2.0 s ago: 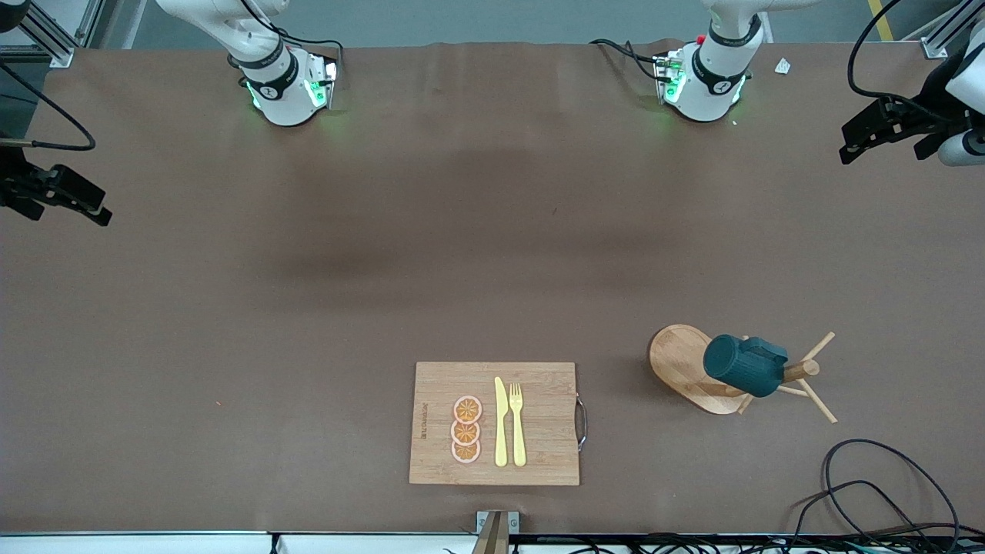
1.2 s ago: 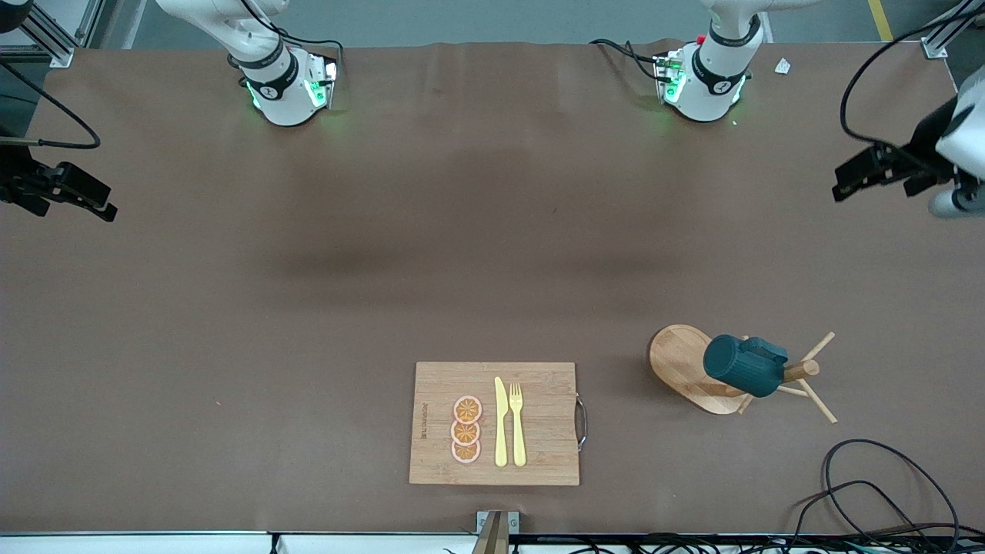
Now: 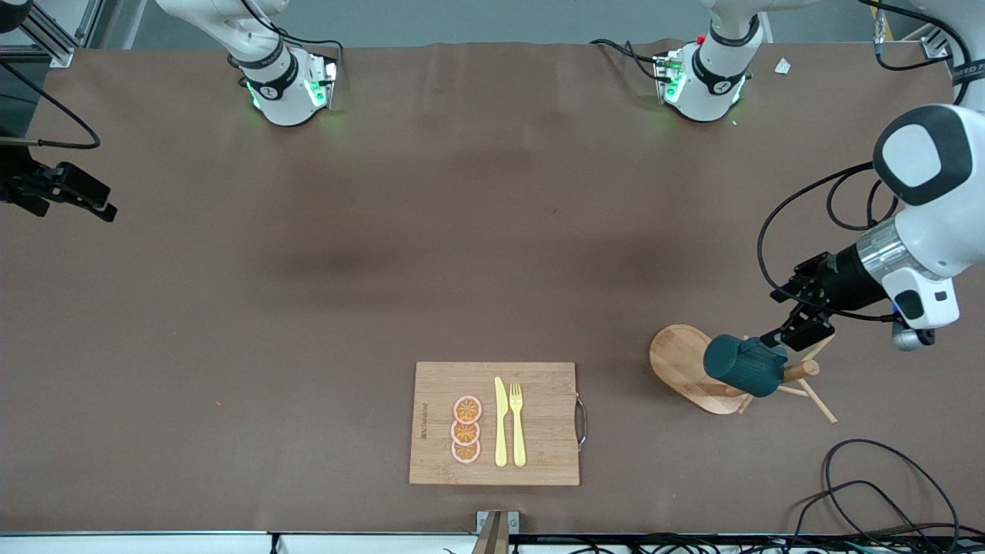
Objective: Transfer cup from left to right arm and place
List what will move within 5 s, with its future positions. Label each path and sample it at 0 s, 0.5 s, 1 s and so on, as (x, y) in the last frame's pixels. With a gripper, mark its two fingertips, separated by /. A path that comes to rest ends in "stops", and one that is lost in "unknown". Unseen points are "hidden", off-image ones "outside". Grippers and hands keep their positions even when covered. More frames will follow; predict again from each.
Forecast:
dark teal cup: (745, 365) (745, 365) (745, 365) (745, 366) (745, 368) (742, 369) (727, 363) (647, 321) (586, 318) (546, 327) (514, 332)
robot's left gripper: (766, 342)/(774, 301) (764, 362)/(765, 318) (754, 376)/(751, 332) (750, 385)/(745, 340) (750, 391)/(744, 346) (746, 391)/(742, 353) (739, 381)/(735, 342) (640, 336)/(653, 301) (558, 324)/(584, 297) (525, 327)/(555, 307) (492, 330)/(528, 321)

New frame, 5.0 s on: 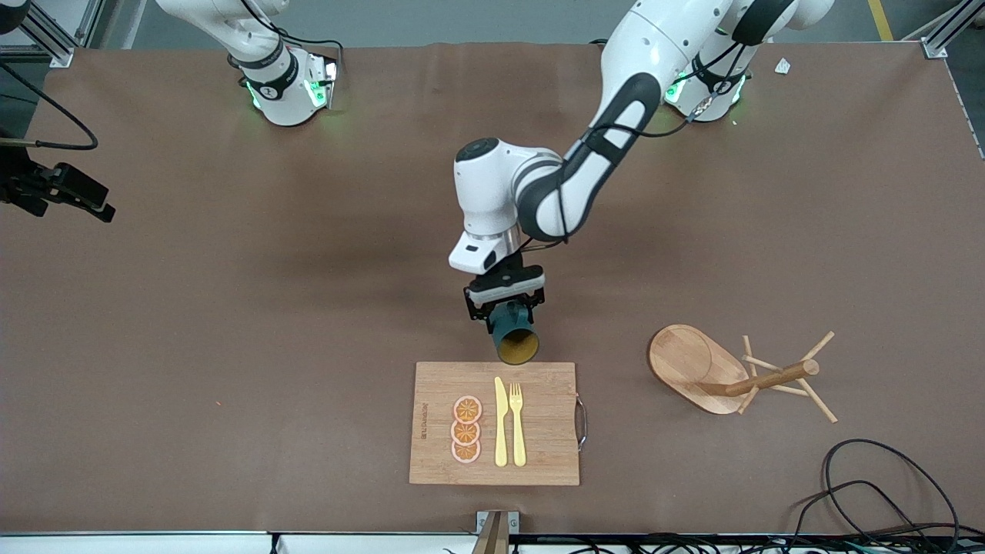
dark teal cup: (512, 332) (483, 325) (480, 295) (483, 286) stops
robot's left gripper: (491, 331)/(527, 322) (460, 320)/(498, 315) (461, 299)/(495, 292) (466, 291)/(499, 282) (457, 263)/(495, 251) (443, 211)/(481, 194) (476, 229)/(518, 202) (540, 284)/(580, 250) (624, 336)/(667, 303) (731, 303)/(785, 283) (806, 224)/(873, 219)
robot's right gripper: (46, 211)/(109, 216) (42, 215)/(105, 222) (35, 219)/(98, 226) (37, 220)/(99, 225) (36, 220)/(99, 226) (38, 221)/(100, 226) (51, 225)/(114, 227) (184, 243)/(238, 253) (334, 265)/(380, 282) (429, 310)/(468, 333) (471, 295)/(508, 316)

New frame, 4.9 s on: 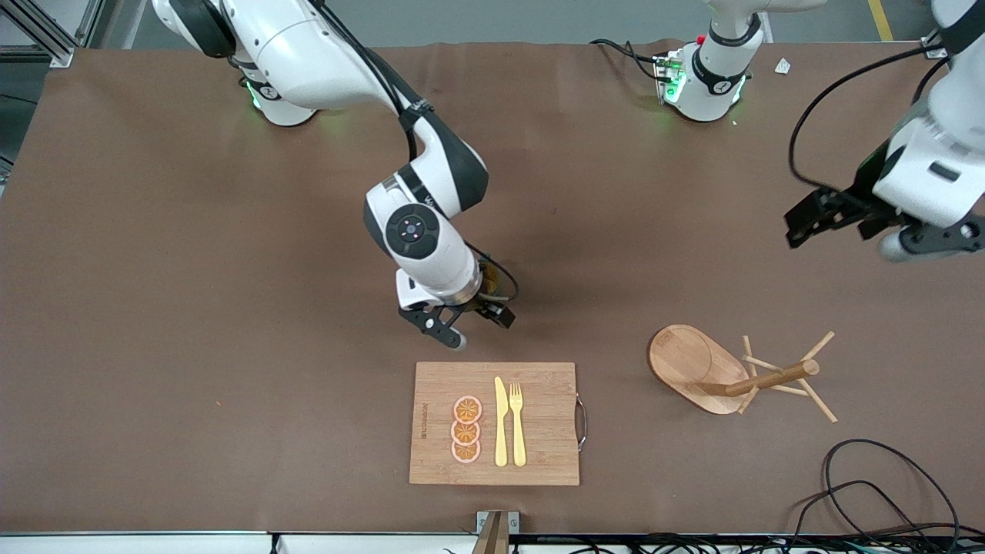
dark teal cup: (482, 285) hidden hidden hidden hidden (277, 364) (207, 376) stops
robot's left gripper: (793, 242)/(859, 234) (815, 180)/(880, 175) (825, 160)/(890, 153) (820, 158)/(886, 151) (818, 158)/(885, 157) (823, 159)/(890, 158) (832, 161)/(899, 159) (842, 166)/(911, 165) (851, 171)/(919, 168) (858, 172)/(926, 168) (859, 172)/(928, 168)
robot's right gripper: (464, 300)/(501, 322) (480, 288)/(517, 307) (479, 290)/(504, 301) (487, 296)/(489, 297) (426, 329)/(429, 330) (283, 367)/(285, 366) (214, 372)/(216, 371) (202, 380)/(221, 374) (112, 365)/(167, 350) (26, 283)/(94, 274) outside/(68, 212)

